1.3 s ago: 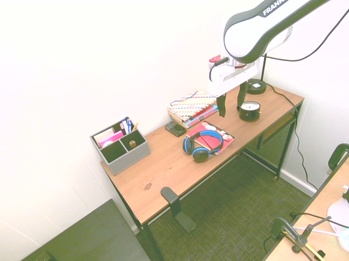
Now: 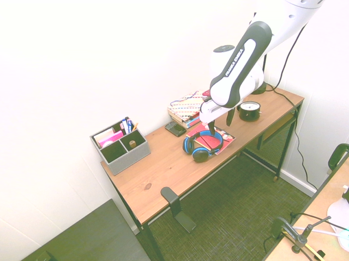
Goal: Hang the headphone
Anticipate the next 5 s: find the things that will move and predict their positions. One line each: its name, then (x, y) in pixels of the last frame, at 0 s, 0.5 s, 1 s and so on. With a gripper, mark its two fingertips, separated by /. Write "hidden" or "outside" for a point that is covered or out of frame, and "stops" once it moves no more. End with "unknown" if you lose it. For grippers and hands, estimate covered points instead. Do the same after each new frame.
blue and black headphones: (202, 146) (202, 146) (202, 146) (200, 146) (194, 145) (188, 144) (193, 172) (194, 214) (191, 236) (184, 235) (182, 232)
robot gripper: (213, 135)/(228, 126) (212, 138)/(225, 130) (213, 138)/(222, 133) (213, 137)/(218, 134) (209, 135)/(213, 132) (205, 132)/(208, 131) (209, 157)/(213, 155) (210, 192)/(214, 190) (205, 214)/(209, 212) (196, 216)/(200, 213) (191, 211)/(197, 207)

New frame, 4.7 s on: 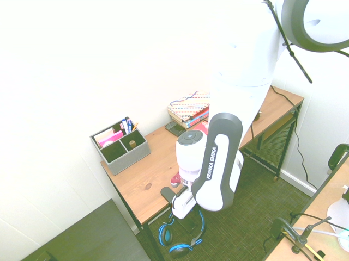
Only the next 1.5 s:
robot gripper: (193, 214)/(197, 212) (190, 209)/(196, 204) (186, 203)/(196, 197) (183, 199)/(196, 191)

